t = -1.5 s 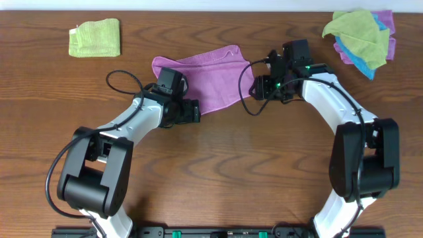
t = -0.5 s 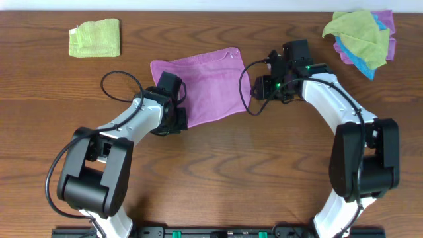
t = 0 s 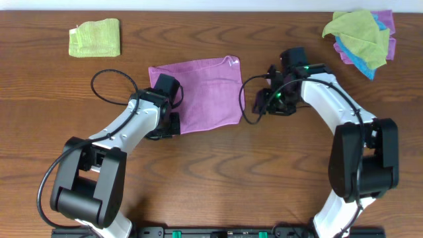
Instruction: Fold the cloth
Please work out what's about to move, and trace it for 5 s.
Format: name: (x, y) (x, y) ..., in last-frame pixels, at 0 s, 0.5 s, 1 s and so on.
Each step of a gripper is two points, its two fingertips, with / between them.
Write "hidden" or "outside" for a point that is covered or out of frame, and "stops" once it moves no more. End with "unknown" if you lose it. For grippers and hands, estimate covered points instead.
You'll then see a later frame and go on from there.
purple cloth: (199, 95) (199, 96) (199, 97) (199, 97) (199, 97) (202, 100) (205, 104) (207, 104) (206, 98) (206, 92) (204, 89)
robot's left gripper: (165, 133)/(166, 133) (165, 134)/(165, 134) (165, 133)/(165, 133) (165, 133)/(166, 133) (166, 132)/(166, 131) (164, 135)/(165, 135) (169, 142)/(170, 142) (165, 131)/(165, 131) (166, 113)/(167, 113) (157, 89)/(158, 89) (159, 84)/(160, 83)
robot's right gripper: (254, 111)/(268, 112) (244, 124)/(256, 124) (238, 114)/(251, 113) (226, 115)/(239, 115) (229, 123)/(239, 123) (239, 128)/(239, 128) (247, 131)/(247, 131) (243, 129)/(243, 129) (244, 117)/(244, 117) (240, 89)/(240, 89) (238, 83)/(238, 83)

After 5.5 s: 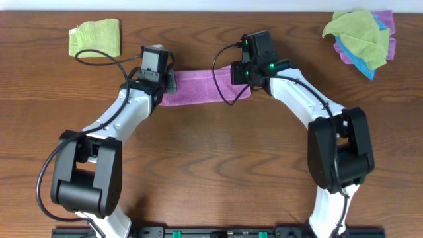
robot's left gripper: (161, 76)/(162, 76) (158, 74)/(159, 74) (159, 79)/(159, 79) (155, 65)/(156, 65) (156, 74)/(156, 74) (157, 82)/(157, 82) (142, 84)/(160, 83) (137, 83)/(163, 81) (135, 76)/(158, 75) (152, 56)/(153, 56) (159, 65)/(159, 65)
robot's right gripper: (236, 71)/(236, 71) (235, 71)/(235, 71) (234, 75)/(234, 75) (232, 60)/(232, 60) (233, 70)/(233, 70) (233, 75)/(233, 75) (233, 77)/(248, 77) (231, 71)/(251, 71) (232, 61)/(253, 61) (234, 63)/(252, 63) (235, 65)/(252, 65)

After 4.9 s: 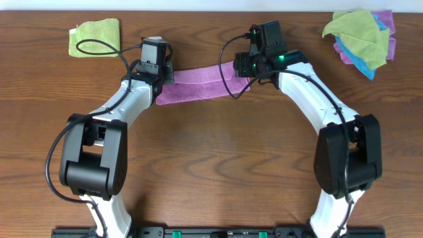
robot's left gripper: (158, 67)/(159, 67) (163, 70)/(163, 70) (160, 80)/(161, 80) (161, 88)/(161, 88) (160, 84)/(161, 84) (159, 60)/(159, 60) (162, 66)/(162, 66) (162, 75)/(162, 75) (162, 83)/(162, 83) stops
robot's right gripper: (235, 65)/(252, 65) (235, 65)/(252, 65) (235, 65)/(252, 65) (235, 65)/(252, 65) (235, 65)/(252, 65) (235, 66)/(252, 66) (234, 66)/(252, 66) (235, 67)/(252, 67) (235, 69)/(254, 69) (242, 66)/(263, 69) (233, 78)/(252, 81)

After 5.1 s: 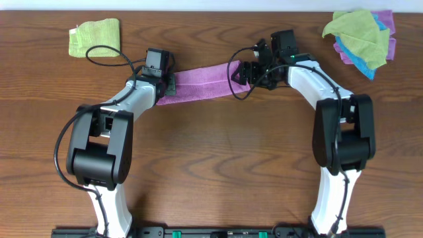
purple cloth: (203, 83) (201, 83) (199, 84) (193, 85) (186, 86) (186, 85) (179, 85) (171, 89) stops
robot's left gripper: (162, 84)/(162, 84) (162, 84)/(162, 84) (162, 84)/(162, 84) (163, 85)/(163, 85) (164, 86)/(165, 86) (164, 79)/(165, 79) (104, 67)/(104, 67) (88, 74)/(88, 74) stops
robot's right gripper: (233, 77)/(251, 81) (229, 73)/(243, 76) (235, 75)/(235, 75) (227, 63)/(227, 63) (197, 72)/(197, 72) (199, 70)/(199, 70) (187, 69)/(187, 69) (166, 90)/(166, 90) (159, 82)/(159, 82) (157, 85)/(157, 85) (136, 85)/(157, 80)

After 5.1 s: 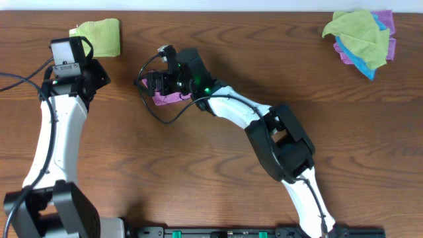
robot's left gripper: (91, 75)/(91, 75) (94, 79)/(95, 79) (94, 79)/(95, 79) (94, 79)/(95, 79) (94, 80)/(95, 79) (97, 80)/(97, 80) (104, 86)/(104, 86) (117, 88)/(117, 87) (120, 94)/(120, 94) (125, 88)/(125, 87) (136, 97)/(156, 87)
robot's right gripper: (135, 83)/(155, 79) (137, 80)/(154, 77) (158, 82)/(166, 81) (159, 90)/(159, 90) (167, 82)/(167, 82) (166, 81)/(166, 81) (167, 84)/(167, 84) (160, 76)/(160, 76) (156, 67)/(172, 59) (219, 52)/(252, 36) (265, 68)/(304, 49)

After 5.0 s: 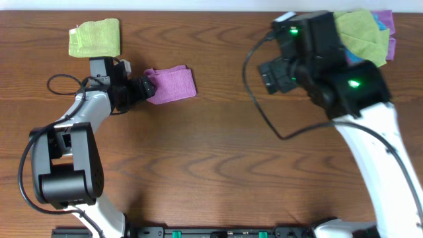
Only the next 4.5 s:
purple cloth: (169, 85) (170, 85) (170, 84) (173, 82) (180, 72) (178, 59) (141, 36) (110, 16) (103, 12) (107, 26)
robot's left gripper: (136, 97)/(156, 87) (142, 93)/(162, 82) (142, 95)/(162, 84) (156, 89)/(170, 78) (179, 90)/(179, 90) (170, 59)/(170, 59) (135, 33)/(135, 33) (100, 5)/(101, 5) (97, 2)/(97, 2) (102, 22)/(102, 22)
robot's right gripper: (265, 68)/(304, 49) (292, 63)/(336, 47) (292, 63)/(336, 47) (292, 63)/(336, 46) (292, 62)/(336, 46) (292, 62)/(336, 46) (292, 62)/(336, 46) (286, 62)/(328, 47) stops

